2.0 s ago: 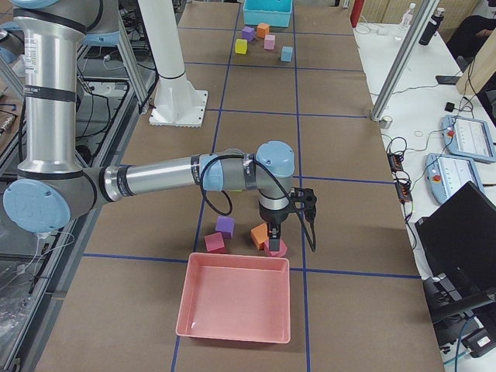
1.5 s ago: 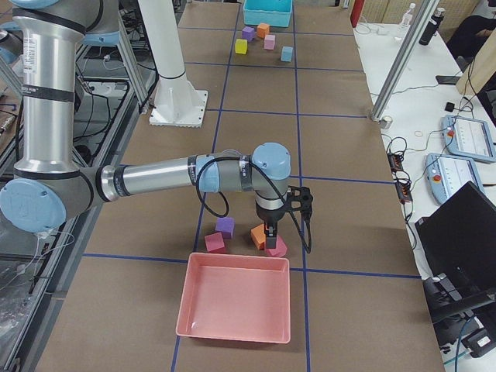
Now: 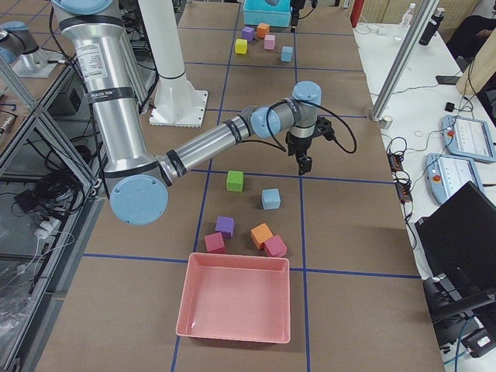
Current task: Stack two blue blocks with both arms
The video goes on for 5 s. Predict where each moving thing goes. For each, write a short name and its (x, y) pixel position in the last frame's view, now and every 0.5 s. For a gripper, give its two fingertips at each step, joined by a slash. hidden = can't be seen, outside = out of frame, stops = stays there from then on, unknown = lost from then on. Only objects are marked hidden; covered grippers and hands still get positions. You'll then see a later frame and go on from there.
light blue block: (270, 199) (270, 199) (270, 199) (270, 199) (270, 199) (270, 199) (270, 199) (270, 199) (273, 183) (277, 163) (278, 140)
left gripper: (306, 172)/(302, 168) (299, 180)/(295, 176) (291, 188)/(287, 183) (287, 194)/(283, 189) (283, 199)/(279, 193) (281, 203)/(276, 196) (280, 204)/(275, 196) (280, 205)/(274, 196) (283, 188)/(277, 179) (287, 166)/(281, 158) (287, 144)/(283, 136)
right gripper: (293, 33)/(294, 29) (292, 39)/(293, 36) (291, 45)/(293, 42) (291, 46)/(293, 43) (291, 47)/(292, 44) (291, 47)/(292, 44) (291, 48)/(292, 45) (291, 48)/(292, 45) (291, 49)/(292, 46) (290, 51)/(291, 47) (288, 53)/(290, 49)

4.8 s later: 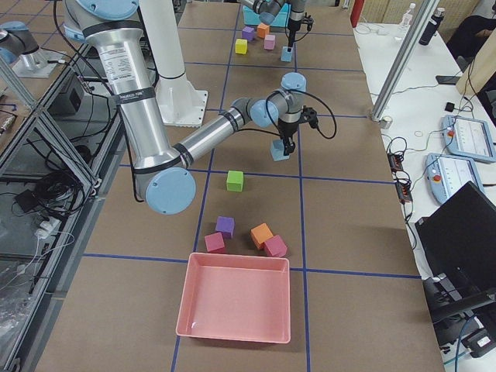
light blue block: (279, 150) (276, 125) (273, 110) (273, 102) (275, 102) (277, 106) stops
left gripper: (289, 153)/(284, 146) (283, 130)/(281, 122) (278, 114)/(278, 107) (278, 107)/(278, 100) (279, 107)/(280, 100) (281, 110)/(282, 102) (284, 108)/(285, 101) (287, 107)/(288, 99) (295, 114)/(295, 106) (308, 127)/(306, 120) (315, 137)/(313, 129)
right gripper: (289, 52)/(291, 48) (287, 55)/(289, 50) (287, 56)/(289, 50) (288, 56)/(290, 50) (290, 56)/(291, 51) (291, 57)/(293, 52) (291, 62)/(293, 56) (291, 66)/(292, 60) (287, 74)/(289, 67) (281, 84)/(283, 78) (277, 91)/(278, 85)

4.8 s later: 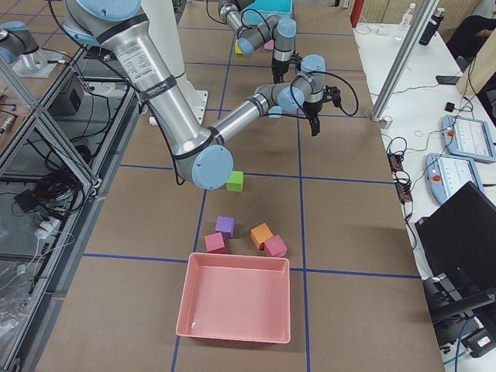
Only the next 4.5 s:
left gripper: (315, 136)/(313, 128) (314, 138)/(312, 130) (314, 140)/(311, 132) (313, 140)/(311, 132) (313, 140)/(311, 133) (311, 146)/(309, 139) (301, 176)/(300, 169) (292, 207)/(291, 200) (282, 231)/(282, 225) (273, 238)/(273, 232)

